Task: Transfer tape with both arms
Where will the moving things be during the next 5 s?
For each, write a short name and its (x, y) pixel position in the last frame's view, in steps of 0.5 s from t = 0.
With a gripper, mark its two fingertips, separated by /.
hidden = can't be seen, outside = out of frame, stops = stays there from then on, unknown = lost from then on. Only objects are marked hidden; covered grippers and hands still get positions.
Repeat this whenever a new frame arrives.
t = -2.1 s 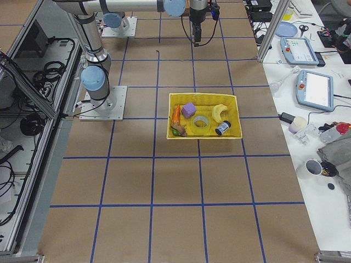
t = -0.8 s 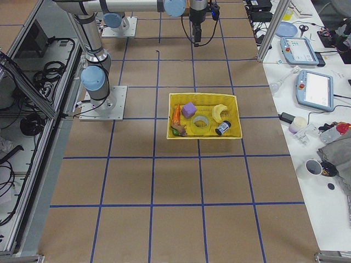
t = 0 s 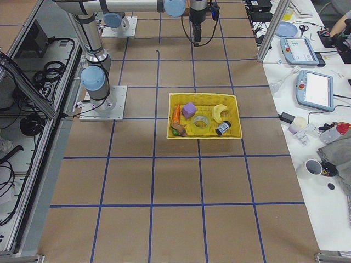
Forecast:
yellow tape roll: (201, 124) (201, 124) (201, 124) (201, 124) (201, 124) (201, 124) (201, 124) (201, 124) (201, 123) (207, 112) (212, 100)
left gripper: (197, 47)/(197, 43) (197, 47)/(197, 43) (197, 47)/(197, 43) (197, 47)/(197, 43) (199, 52)/(199, 49) (204, 69)/(206, 65) (213, 106)/(217, 102) (211, 123)/(216, 119) (209, 131)/(213, 128) (215, 119)/(217, 116) (220, 107)/(222, 105)

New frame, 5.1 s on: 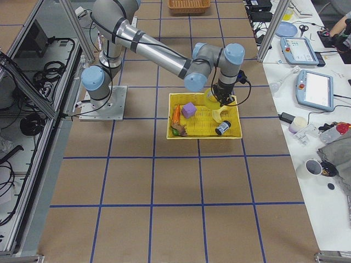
yellow tape roll: (212, 99) (208, 73) (205, 56) stops
left gripper: (221, 105)/(222, 104) (215, 78)/(216, 77) (211, 60)/(211, 58) (209, 62)/(210, 60) (210, 60)/(211, 57) (213, 52)/(215, 48) (211, 48)/(212, 44) (206, 46)/(207, 42) (202, 44)/(202, 41) stops

